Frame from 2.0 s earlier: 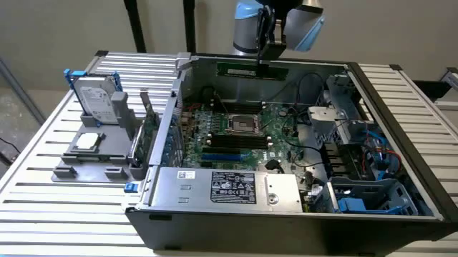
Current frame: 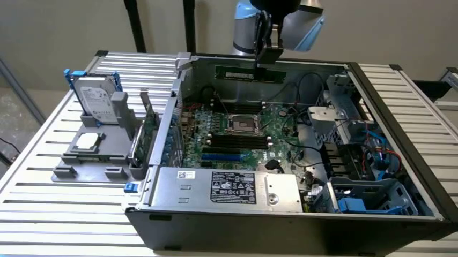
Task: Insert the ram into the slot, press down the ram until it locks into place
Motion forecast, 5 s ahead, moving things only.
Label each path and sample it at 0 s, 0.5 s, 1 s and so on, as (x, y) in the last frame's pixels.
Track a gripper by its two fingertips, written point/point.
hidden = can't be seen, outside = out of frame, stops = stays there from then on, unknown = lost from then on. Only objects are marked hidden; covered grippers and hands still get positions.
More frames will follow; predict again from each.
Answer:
green RAM stick: (250, 75) (250, 79) (249, 82) (248, 86) (247, 90) (246, 94) (245, 97) (244, 100) (243, 104) (243, 107) (243, 111)
gripper: (258, 74)/(258, 75) (255, 78)/(255, 79) (254, 82)/(255, 83) (254, 85)/(254, 86) (253, 89)/(253, 90) (252, 93)/(253, 94) (252, 97)/(252, 98) (251, 100)/(252, 101) (251, 104)/(251, 105) (250, 107)/(251, 108) (250, 112)/(250, 113)

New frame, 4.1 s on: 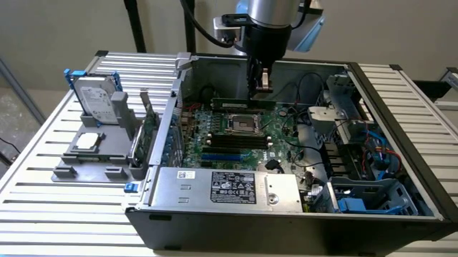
green RAM stick: (243, 104) (243, 108) (243, 112) (243, 115) (243, 119) (242, 123) (242, 126) (242, 129) (242, 132) stops
gripper: (251, 104)/(251, 105) (250, 108)/(250, 109) (250, 113)/(250, 114) (250, 117)/(250, 118) (249, 121)/(249, 122) (249, 124)/(249, 125) (249, 127)/(249, 128) (249, 130)/(249, 131) (248, 132)/(249, 134) stops

